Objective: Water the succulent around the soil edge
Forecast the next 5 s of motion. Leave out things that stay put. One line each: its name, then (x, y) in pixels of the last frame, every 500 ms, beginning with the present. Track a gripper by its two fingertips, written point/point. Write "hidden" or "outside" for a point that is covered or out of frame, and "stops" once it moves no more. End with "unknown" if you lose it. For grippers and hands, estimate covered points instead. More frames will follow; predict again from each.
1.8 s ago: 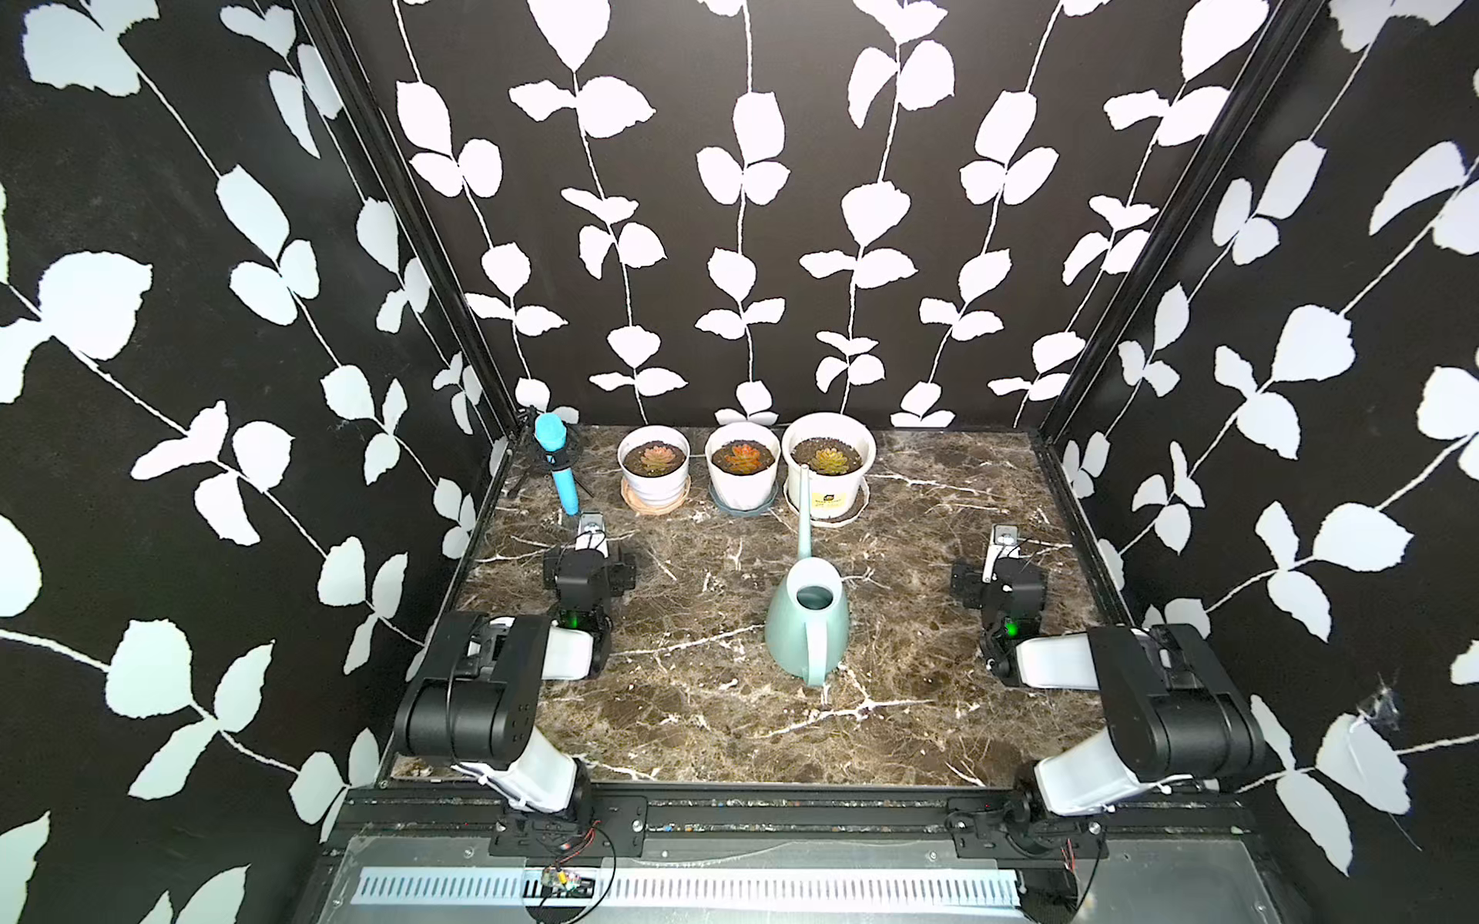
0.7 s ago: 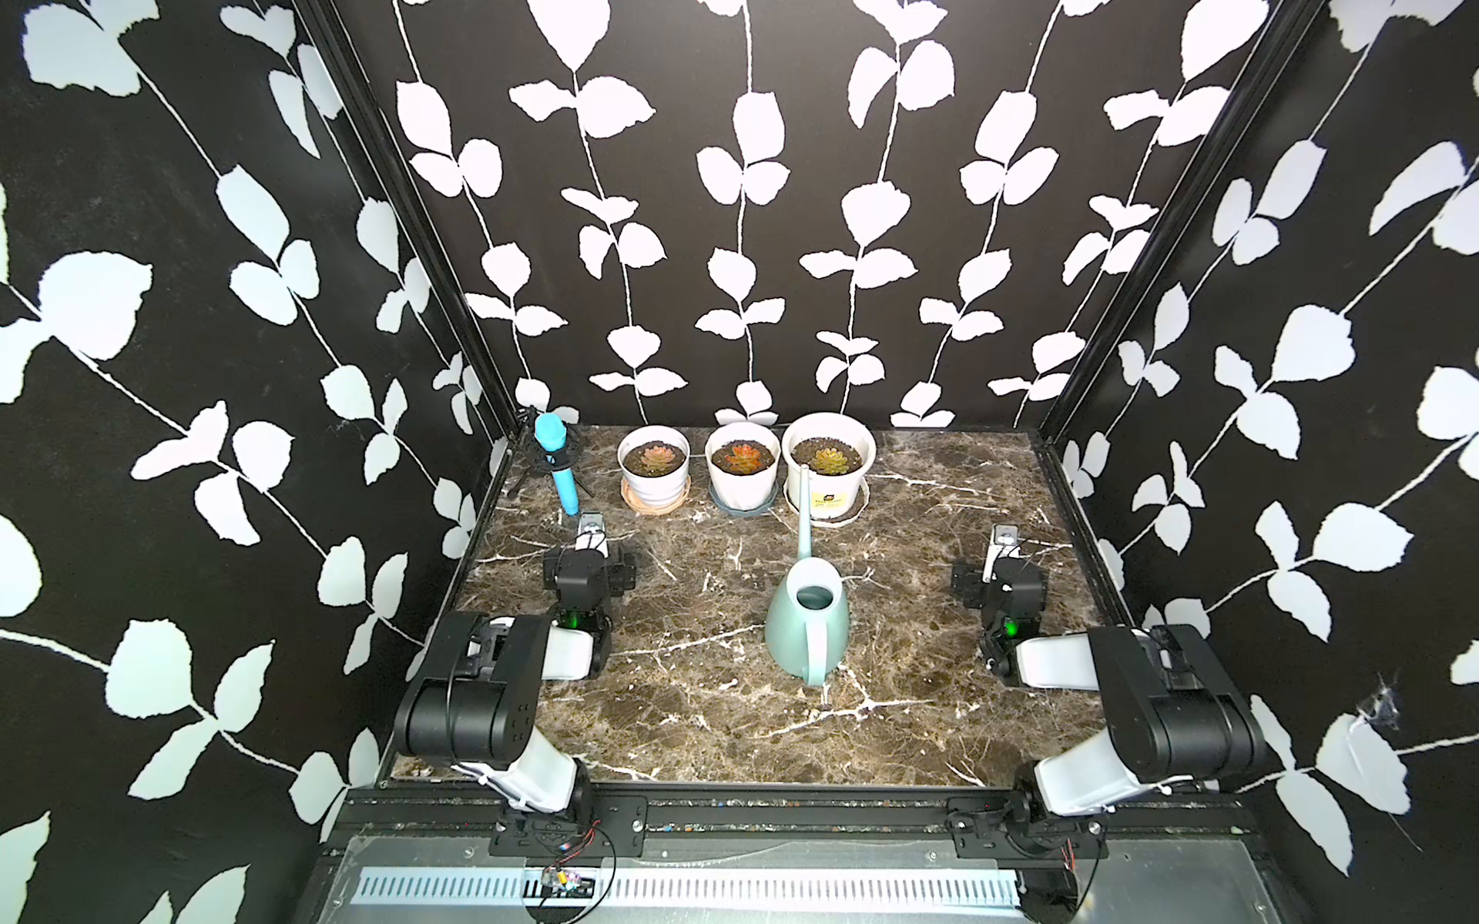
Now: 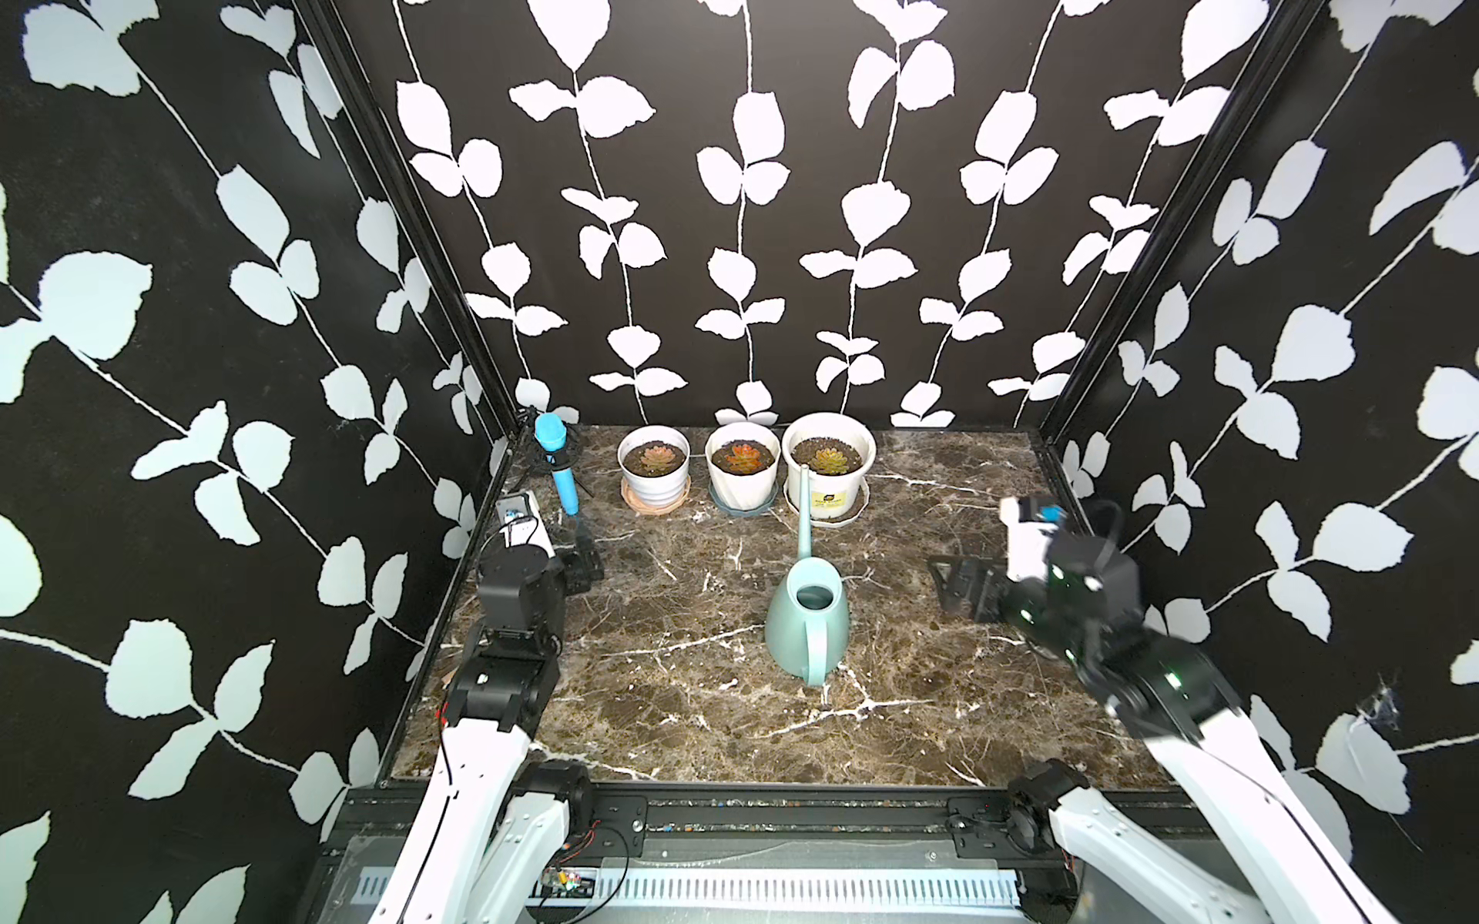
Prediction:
left gripper: (589, 538)/(599, 575) (598, 565)/(609, 605) (606, 586)/(617, 629) (611, 594)/(621, 638) stops
right gripper: (938, 561)/(943, 605) (870, 632)/(886, 673) (814, 673)/(821, 711) (790, 667)/(781, 703) (785, 653)/(776, 687) (781, 646)/(771, 677) (776, 638)/(764, 667) (772, 632)/(760, 659) (774, 631)/(764, 654) (774, 631)/(765, 651) (797, 630)/(789, 650)

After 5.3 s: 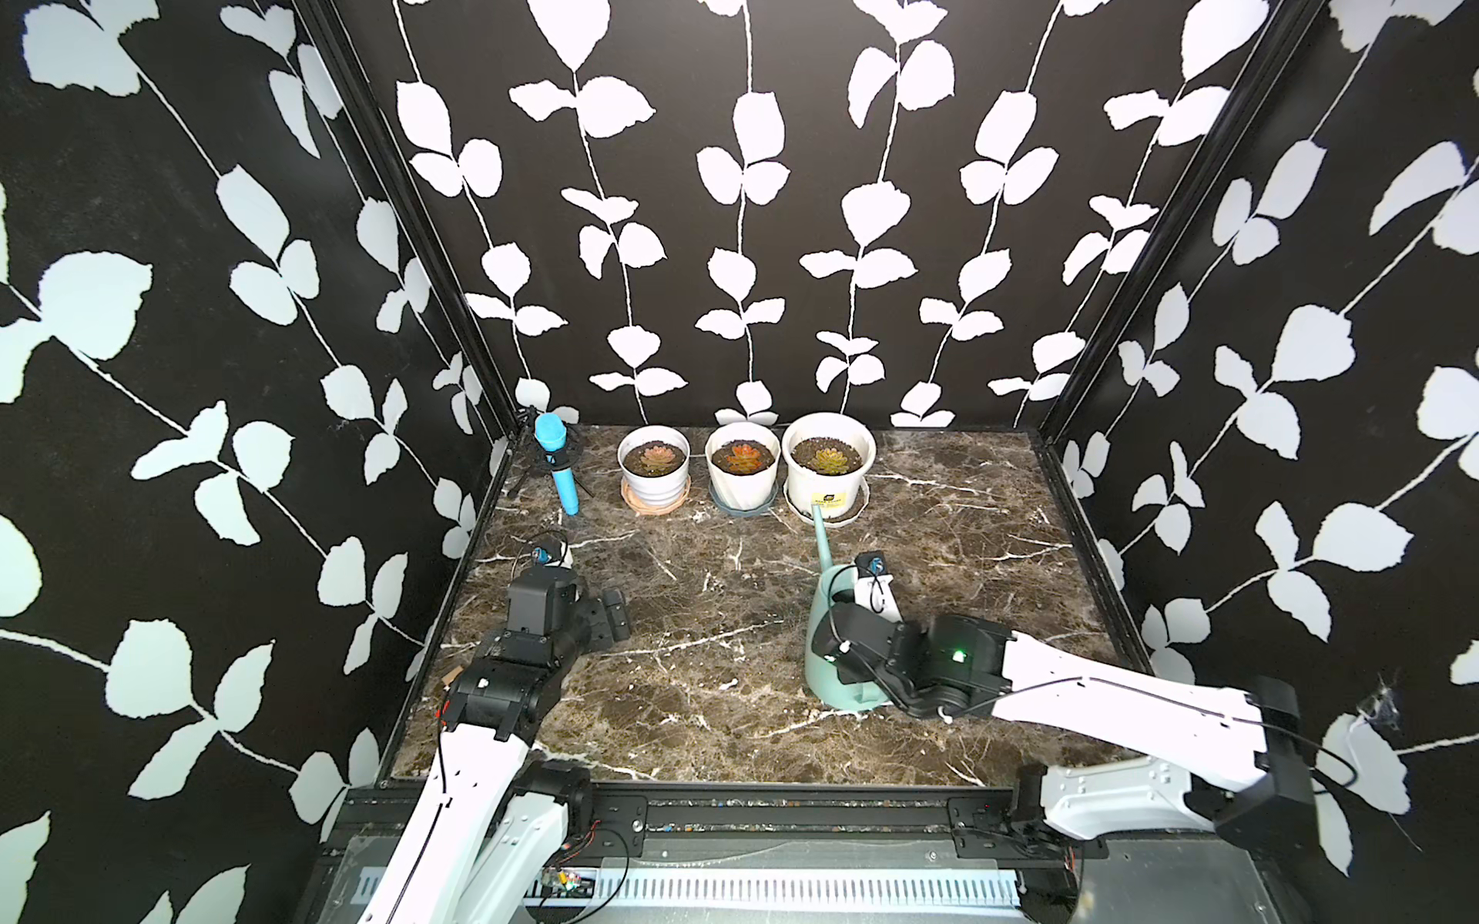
mint green watering can: (846, 633) (868, 609) (875, 581) (872, 564) (868, 556) (856, 546) (852, 540) (850, 528) (850, 516) (854, 514) (860, 506)
right gripper: (823, 628)/(816, 649) (876, 619)/(872, 636) (890, 588)/(887, 604) (883, 557)/(881, 573) (877, 529)/(875, 548) (866, 509)/(863, 527) (859, 496)/(857, 514) (857, 484)/(855, 503) (860, 473)/(857, 491) (867, 470)/(863, 488) (877, 464)/(871, 481)

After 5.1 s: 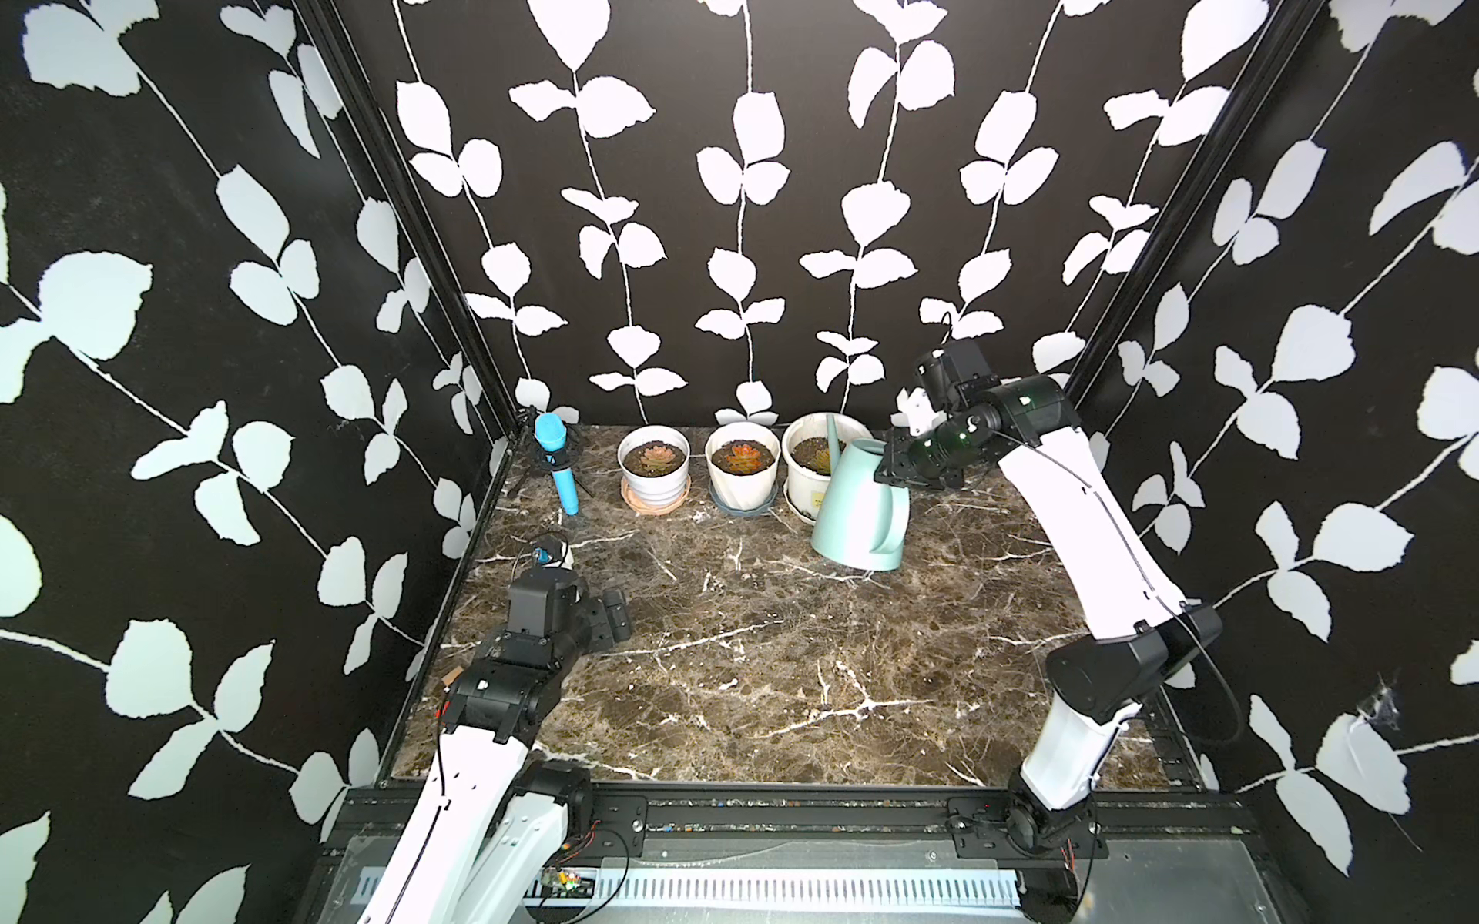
mint green watering can: (862, 504) (864, 501) (862, 508) (867, 517) (867, 510) (869, 510) (874, 523) (870, 543) (856, 559) stops
right gripper: (880, 462)/(873, 478) (885, 460)/(878, 476) (887, 467)/(880, 483) (892, 474)/(885, 490) (899, 465)/(891, 480) (907, 464)/(898, 478) (914, 480)/(904, 494) (910, 502)/(901, 516) (897, 519)/(888, 533) (889, 523)/(879, 537) (882, 517)/(873, 531)

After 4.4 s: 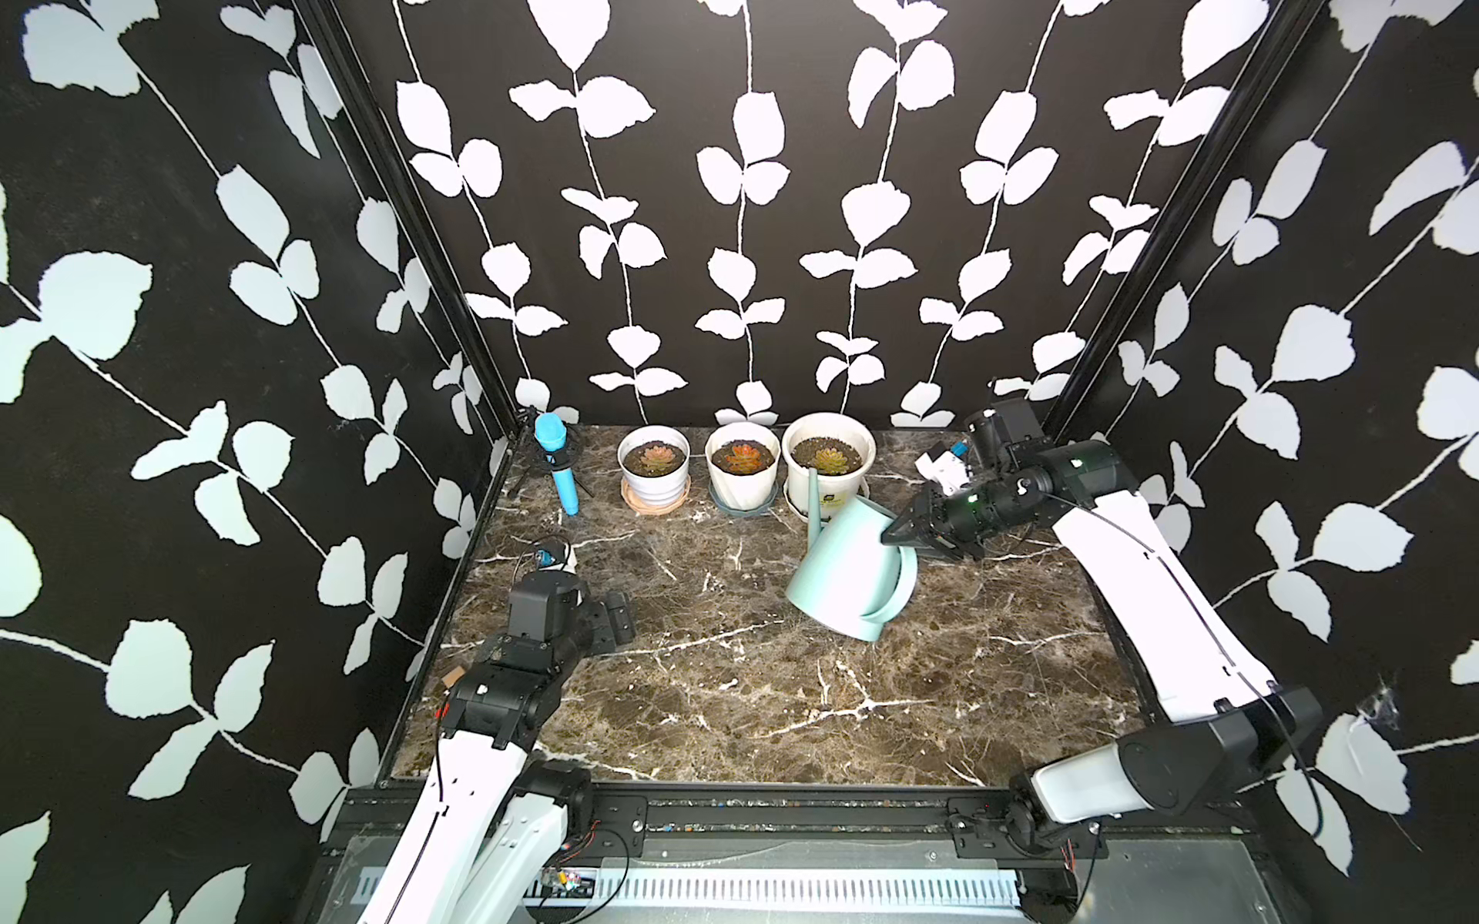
mint green watering can: (850, 566) (845, 560) (840, 554) (836, 563) (823, 584) (811, 564) (793, 545) (783, 535) (782, 537) (774, 534) (770, 529)
right gripper: (890, 524)/(880, 538) (884, 518)/(874, 532) (877, 512)/(868, 526) (865, 526)/(858, 540) (839, 543)/(834, 559) (825, 524)/(820, 541) (802, 505)/(800, 522) (794, 493)/(790, 511) (791, 496)/(786, 514) (783, 492)/(779, 511) (783, 487)/(778, 505)

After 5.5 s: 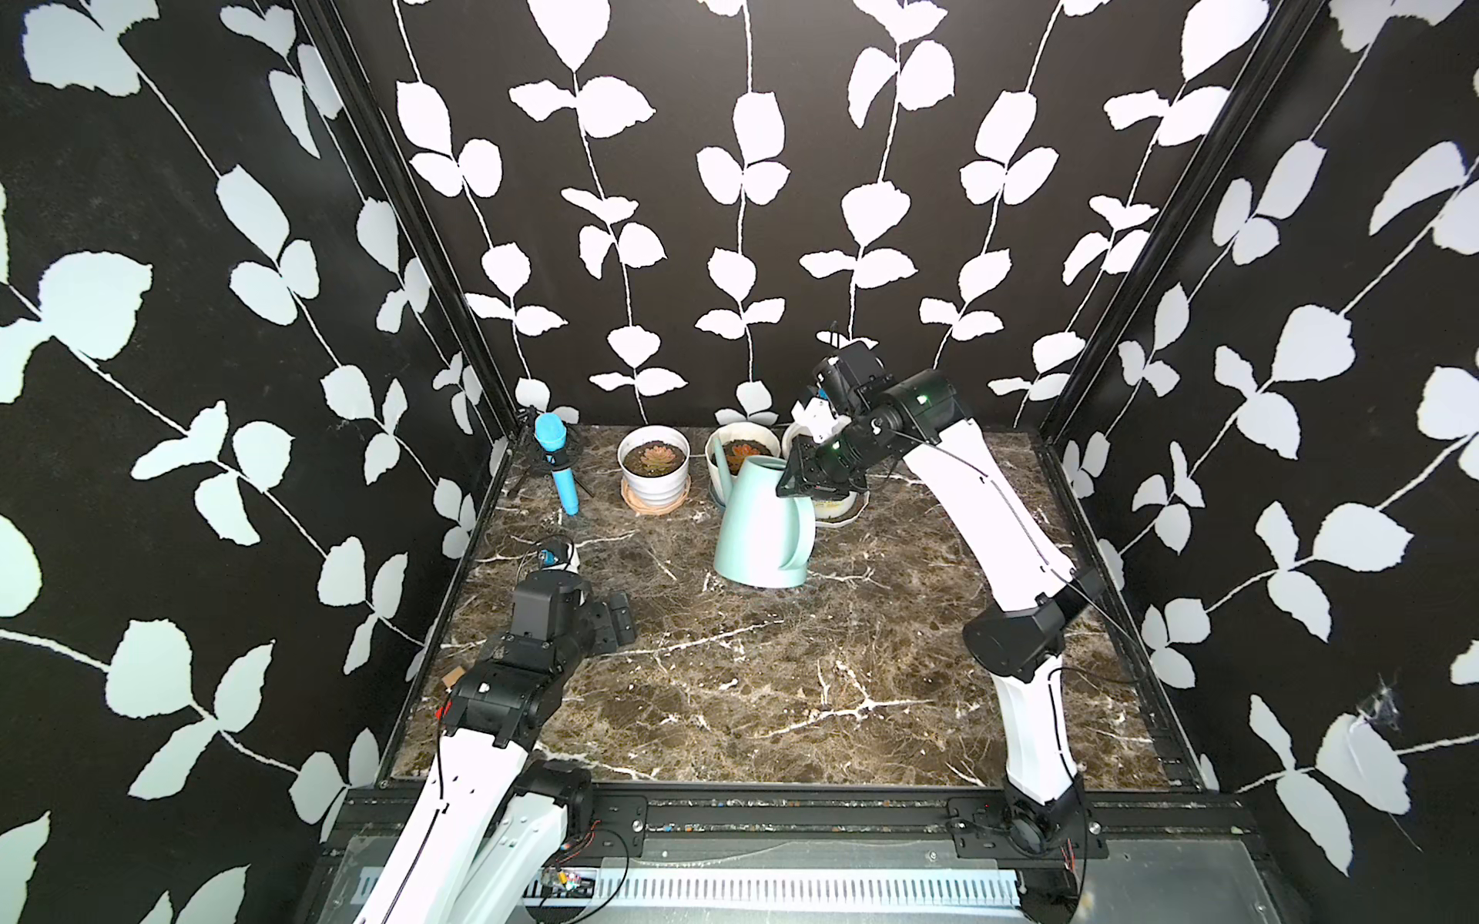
mint green watering can: (765, 520) (756, 508) (754, 506) (757, 507) (762, 505) (770, 509) (776, 510) (784, 509) (791, 519) (796, 526) (798, 531)
right gripper: (783, 476)/(776, 492) (779, 464)/(772, 480) (779, 465)/(772, 480) (782, 466)/(775, 480) (789, 463)/(782, 477) (796, 467)/(789, 481) (803, 469)/(796, 483) (814, 467)/(807, 481) (821, 478)/(815, 492) (826, 486)/(819, 500) (828, 492)/(821, 505)

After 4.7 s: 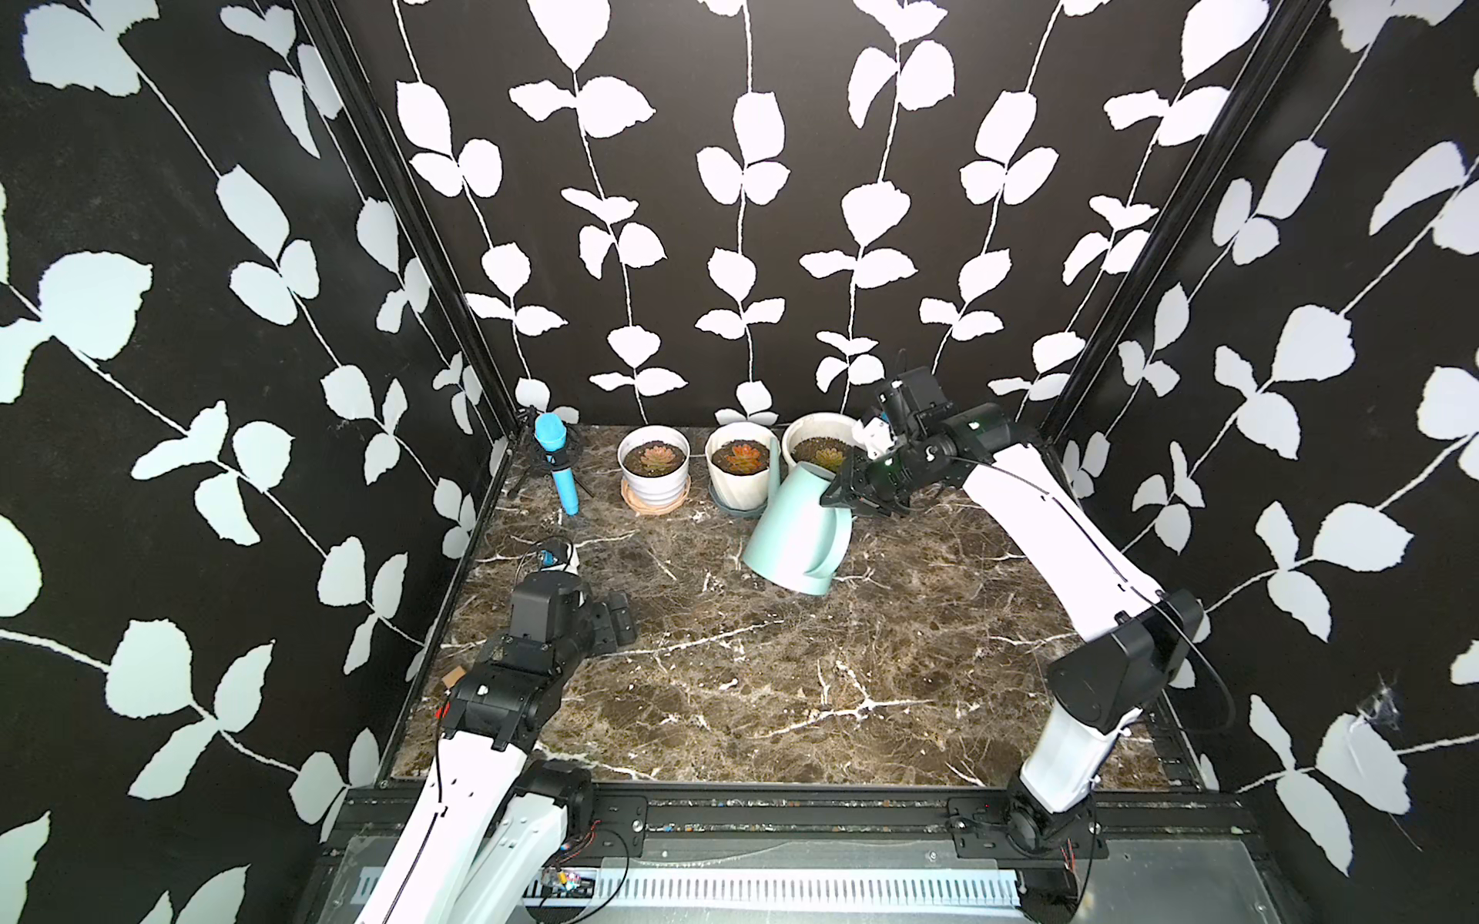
mint green watering can: (797, 529) (799, 532) (803, 539) (803, 542) (796, 547) (793, 547) (790, 548) (788, 553) (785, 557) stops
right gripper: (827, 490)/(820, 504) (829, 493)/(822, 507) (831, 499)/(824, 513) (832, 503)/(825, 517) (826, 508)/(819, 522) (824, 508)/(817, 522) (823, 508)/(816, 522) (821, 512)/(813, 526) (820, 516)/(811, 529) stops

